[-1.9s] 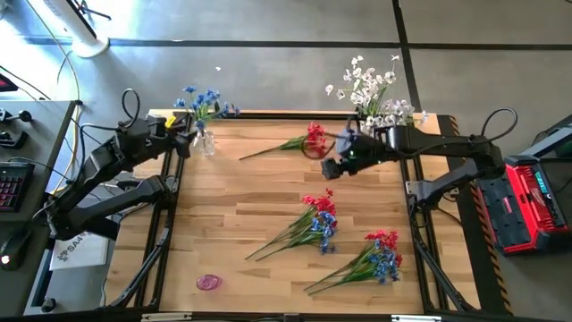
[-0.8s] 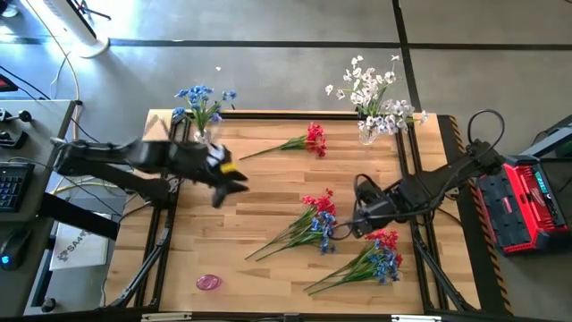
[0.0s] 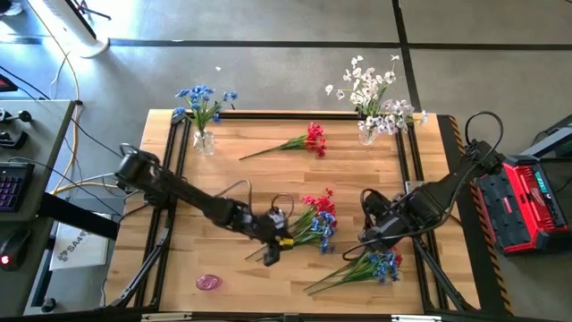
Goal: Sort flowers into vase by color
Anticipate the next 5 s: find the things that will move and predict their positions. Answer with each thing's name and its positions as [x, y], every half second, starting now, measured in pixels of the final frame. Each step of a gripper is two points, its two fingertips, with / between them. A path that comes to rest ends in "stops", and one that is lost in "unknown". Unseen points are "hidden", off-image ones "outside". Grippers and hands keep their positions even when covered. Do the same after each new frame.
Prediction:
blue flower sprig: [309, 236] [308, 236] [310, 237] [319, 217] [320, 175] [321, 163] [316, 160] [312, 159] [309, 160] [299, 144] [258, 125]
robot's left gripper: [292, 240]/[293, 249] [292, 242]/[293, 251] [293, 247]/[293, 248] [303, 230]/[303, 230] [304, 190]/[304, 190] [304, 192]/[304, 192] [302, 180]/[303, 186] [312, 175]/[313, 184] [315, 176]/[315, 177] [309, 164]/[309, 164] [263, 125]/[263, 125]
robot's right gripper: [367, 230]/[377, 220] [371, 234]/[381, 222] [374, 237]/[383, 225] [347, 242]/[354, 229] [331, 225]/[338, 211] [317, 182]/[324, 169] [312, 172]/[312, 171] [313, 169]/[313, 169] [314, 175]/[314, 175] [320, 164]/[322, 157] [336, 153]/[343, 143]

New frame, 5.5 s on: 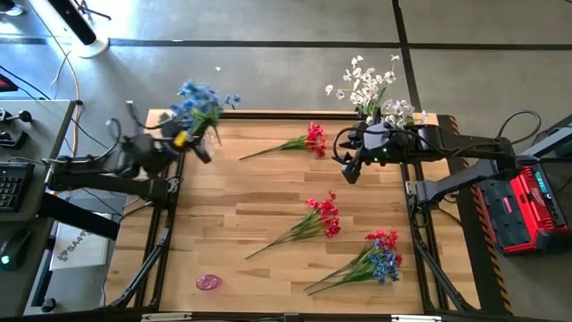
blue flower sprig: [198, 110] [190, 110] [182, 111] [177, 112] [181, 115] stops
robot's left gripper: [210, 118]/[210, 118] [182, 116]/[182, 116] [182, 113]/[182, 113] [184, 118]/[185, 119] [183, 117]/[192, 119] [171, 116]/[185, 119] [174, 106]/[187, 114] [199, 102]/[208, 116] [246, 130]/[250, 146] [289, 169]/[289, 186] [291, 203]/[290, 219]
robot's right gripper: [333, 156]/[339, 146] [329, 149]/[336, 139] [327, 148]/[333, 138] [326, 147]/[332, 137] [325, 150]/[332, 141] [351, 170]/[360, 163] [353, 201]/[360, 191] [364, 232]/[366, 219] [368, 261]/[369, 250] [374, 289]/[372, 277] [359, 284]/[358, 273]

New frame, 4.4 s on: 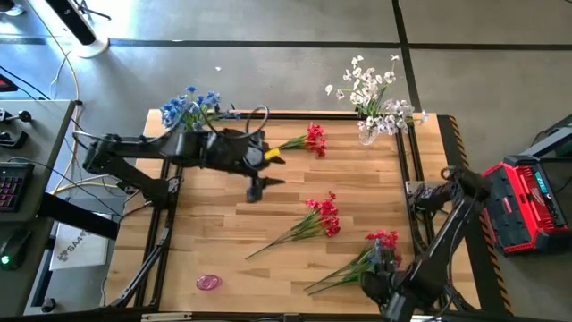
blue flower sprig: [367, 271] [367, 270] [367, 267] [369, 275] [346, 246] [333, 227] [332, 219] [331, 201] [330, 172] [329, 144] [327, 140]
robot's left gripper: [284, 163]/[284, 180] [292, 199]/[291, 215] [285, 210]/[285, 227] [286, 211]/[288, 228] [297, 206]/[297, 222] [297, 191]/[297, 203] [297, 183]/[296, 189] [298, 183]/[298, 184] [302, 170]/[302, 170] [296, 159]/[296, 159] [299, 175]/[299, 175]
robot's right gripper: [376, 289]/[374, 277] [362, 281]/[360, 270] [363, 287]/[362, 280] [361, 270]/[361, 269] [340, 233]/[340, 233] [318, 210]/[318, 210] [317, 205]/[317, 205] [311, 166]/[313, 161] [333, 138]/[336, 129] [319, 169]/[323, 162] [313, 163]/[315, 154]

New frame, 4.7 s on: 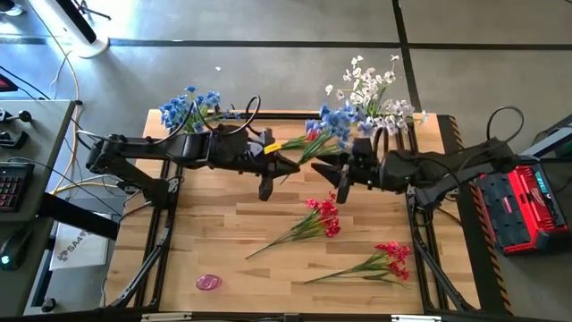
blue flower sprig: [329, 132] [326, 146] [323, 159] [321, 167] [307, 160] [272, 136] [220, 137] [194, 128] [186, 117] [184, 115] [183, 109]
robot's left gripper: [299, 168]/[299, 168] [303, 182]/[303, 182] [303, 179]/[303, 185] [315, 173]/[315, 183] [322, 179]/[322, 181] [282, 146]/[282, 146] [228, 147]/[228, 147] [196, 127]/[196, 127] [186, 121]/[186, 121] [186, 118]/[186, 118] [182, 113]/[182, 113]
robot's right gripper: [313, 164]/[317, 157] [311, 165]/[312, 160] [313, 176]/[313, 176] [314, 190]/[314, 190] [312, 190]/[312, 189] [326, 183]/[332, 175] [323, 180]/[328, 172] [322, 178]/[328, 169] [322, 177]/[328, 168] [320, 176]/[326, 167] [316, 175]/[321, 166]

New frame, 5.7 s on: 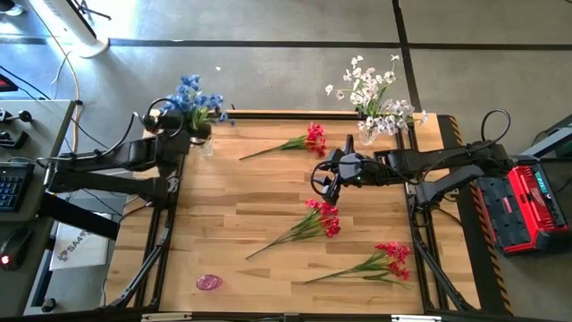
blue flower sprig: [189, 101] [194, 105] [200, 109] stops
robot's left gripper: [186, 105]/[186, 105] [200, 120]/[206, 121] [188, 127]/[201, 132] [187, 123]/[199, 133] [207, 123]/[212, 137] [254, 156]/[258, 172] [275, 156]/[280, 170] [278, 144]/[284, 155] [278, 141]/[285, 151] [279, 144]/[284, 152] [278, 146]/[278, 147]
robot's right gripper: [314, 178]/[319, 169] [316, 181]/[321, 171] [317, 185]/[323, 176] [330, 191]/[338, 185] [341, 214]/[347, 207] [345, 226]/[352, 218] [350, 239]/[358, 231] [350, 239]/[358, 232] [346, 234]/[355, 228] stops

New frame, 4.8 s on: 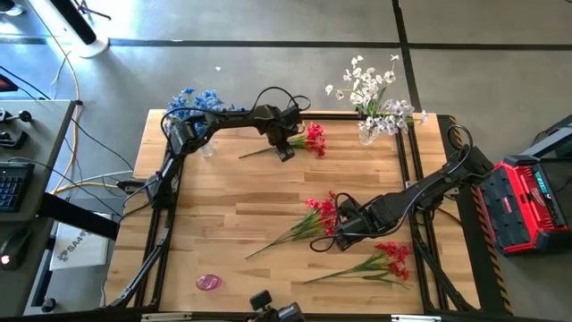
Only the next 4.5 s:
red flower sprig: [299, 143] [295, 133] [290, 125] [266, 154] [238, 192] [209, 229] [199, 245] [202, 246] [214, 232] [231, 225]
pink glass vase: [208, 283] [208, 283] [208, 283] [208, 283] [208, 283] [208, 283] [209, 281] [212, 273] [220, 257] [222, 253]
robot's left gripper: [278, 146]/[281, 150] [274, 143]/[274, 144] [276, 137]/[276, 137] [271, 166]/[271, 166] [247, 213]/[247, 214] [222, 249]/[222, 250] [206, 269]/[206, 269] [209, 262]/[209, 262] [222, 243]/[222, 244] [225, 228]/[230, 239]
robot's right gripper: [346, 234]/[355, 228] [347, 236]/[355, 229] [337, 238]/[344, 229] [305, 236]/[308, 226] [308, 240]/[311, 229] [308, 234]/[313, 226] [311, 236]/[317, 231] [315, 245]/[320, 240] [315, 249]/[320, 243] [321, 257]/[325, 252]

